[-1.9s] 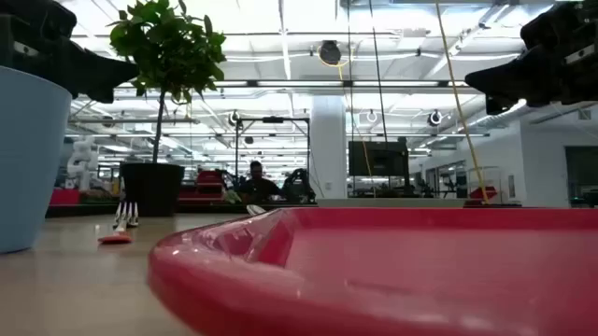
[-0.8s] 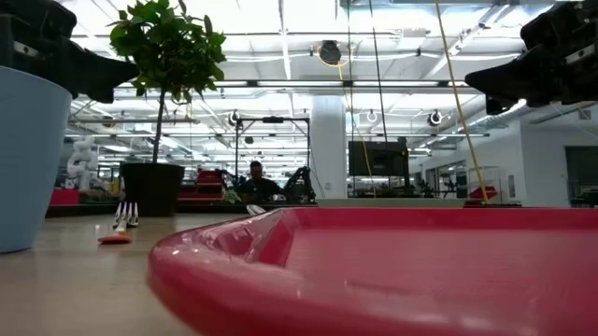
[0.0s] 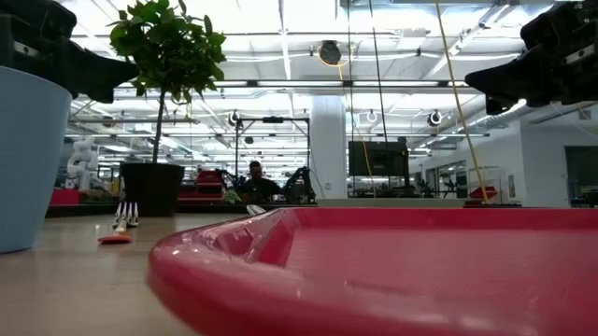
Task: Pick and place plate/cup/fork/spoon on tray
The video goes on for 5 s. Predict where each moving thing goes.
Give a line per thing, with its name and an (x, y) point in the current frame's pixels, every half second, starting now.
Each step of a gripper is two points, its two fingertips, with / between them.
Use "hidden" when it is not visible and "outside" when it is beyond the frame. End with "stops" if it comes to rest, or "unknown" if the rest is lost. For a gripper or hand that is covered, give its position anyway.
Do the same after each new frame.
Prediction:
robot's left gripper: (139, 70)/(137, 69) (139, 70)/(137, 69) (139, 70)/(137, 69) (139, 70)/(138, 69) outside outside outside outside outside outside outside
robot's right gripper: (473, 84)/(473, 84) (473, 84)/(473, 84) (473, 84)/(473, 84) (473, 69)/(473, 69) (474, 59)/(474, 59) (465, 65)/(465, 65) (462, 75)/(462, 75) (465, 84)/(465, 84) (466, 88)/(466, 88) (466, 96)/(466, 96) (465, 96)/(465, 96)

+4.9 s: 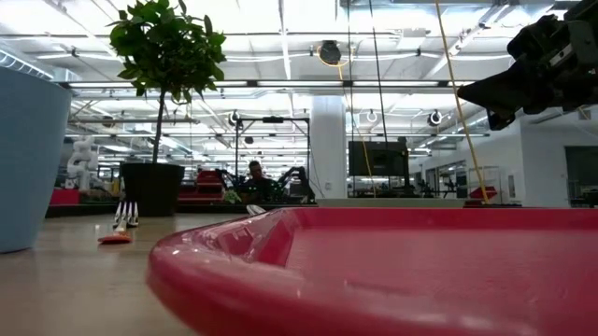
light blue cup: (14, 159) (24, 146) (34, 133) (130, 99) (249, 58) (302, 58) (339, 67) (376, 76) (390, 73) (402, 64) (418, 51)
robot's left gripper: outside outside outside outside (243, 24)/(242, 24) (299, 20)/(297, 20) (325, 39)/(324, 39) (354, 60)/(353, 61) (361, 62)/(360, 63) (371, 55)/(370, 56) (392, 34)/(391, 35)
robot's right gripper: (465, 96)/(465, 96) (465, 96)/(465, 96) (465, 96)/(465, 96) (465, 98)/(465, 98) (470, 112)/(470, 112) (469, 130)/(469, 130) (446, 94)/(445, 96) (430, 59)/(420, 70) (421, 33)/(403, 44) (437, 61)/(418, 72) (428, 53)/(409, 71)

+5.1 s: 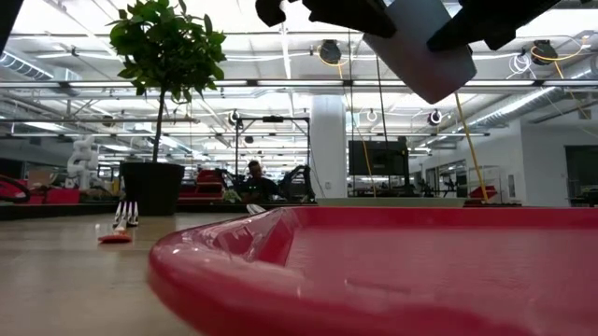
light blue cup: (421, 48) (446, 45) (452, 22) (452, 17) (452, 14) (453, 16) (454, 18) (454, 26) (454, 32) stops
robot's left gripper: (394, 32)/(393, 33) (395, 14)/(391, 21) (368, 48)/(374, 45) (399, 44)/(414, 26) (434, 76)/(467, 39) (438, 64)/(466, 33) (440, 61)/(463, 37) (439, 70)/(463, 49) (435, 80)/(459, 61) (438, 78)/(463, 58) (434, 81)/(459, 64)
robot's right gripper: (428, 55)/(411, 72) (462, 48)/(440, 69) (469, 11)/(440, 39) outside/(445, 17) (460, 2)/(438, 27) (462, 3)/(439, 28) (462, 4)/(438, 29) (463, 15)/(437, 43) (471, 54)/(456, 69) (509, 11)/(491, 33) outside/(467, 16)

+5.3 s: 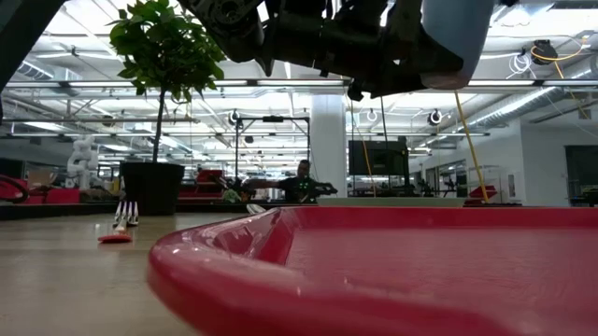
light blue cup: (455, 34) (458, 39) (466, 50) (509, 58) (577, 89) (596, 135) hidden hidden hidden hidden hidden
robot's left gripper: (433, 81)/(458, 66) (431, 89)/(455, 77) (429, 97)/(454, 85) (428, 105)/(459, 89) (430, 27)/outside outside outside outside outside outside outside
robot's right gripper: (504, 18)/(471, 31) (486, 20)/(473, 27) (480, 23)/(479, 24) (534, 21)/(534, 21) outside outside outside outside outside outside outside

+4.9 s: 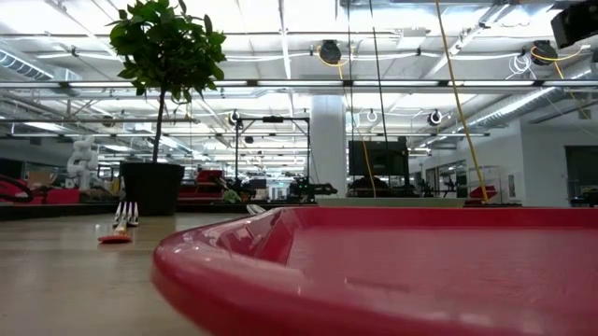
pale green plate: (392, 206) (392, 206) (392, 206) (392, 206) (392, 206) (383, 195) (377, 184) (373, 193) (373, 169) (389, 89) (397, 34)
red plastic tray: (433, 269) (433, 269) (433, 269) (433, 269) (433, 269) (407, 263) (407, 263) (409, 267) stops
robot's left gripper: outside (356, 63)/(367, 63) (372, 125)/(381, 130) (369, 172)/(373, 181) (364, 198)/(366, 206) (378, 207)/(378, 208) (370, 188)/(370, 190) (357, 204)/(357, 204) (365, 187)/(365, 188) (374, 72)/(374, 72) (381, 10)/(381, 10)
robot's right gripper: outside outside (583, 57)/(567, 69) (573, 26)/(550, 45) (572, 15)/(547, 36) (574, 14)/(548, 36) (575, 13)/(549, 35) (577, 13)/(549, 34) (577, 10)/(548, 32) outside/(544, 18) outside

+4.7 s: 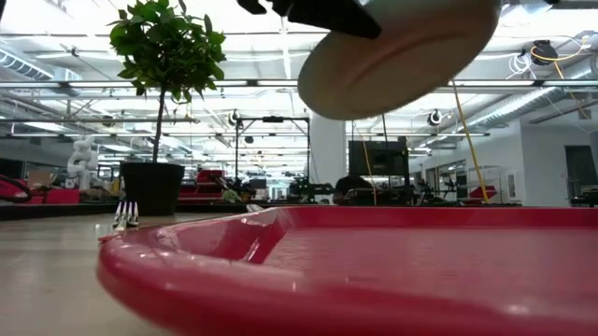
pale green plate: (399, 49) (395, 24) (428, 32) (481, 52) (498, 52) (539, 103) (557, 138) (551, 155) (551, 174) (551, 211) (551, 211)
robot's left gripper: (379, 35)/(379, 35) outside outside outside outside outside outside outside outside outside (434, 67)/(434, 57)

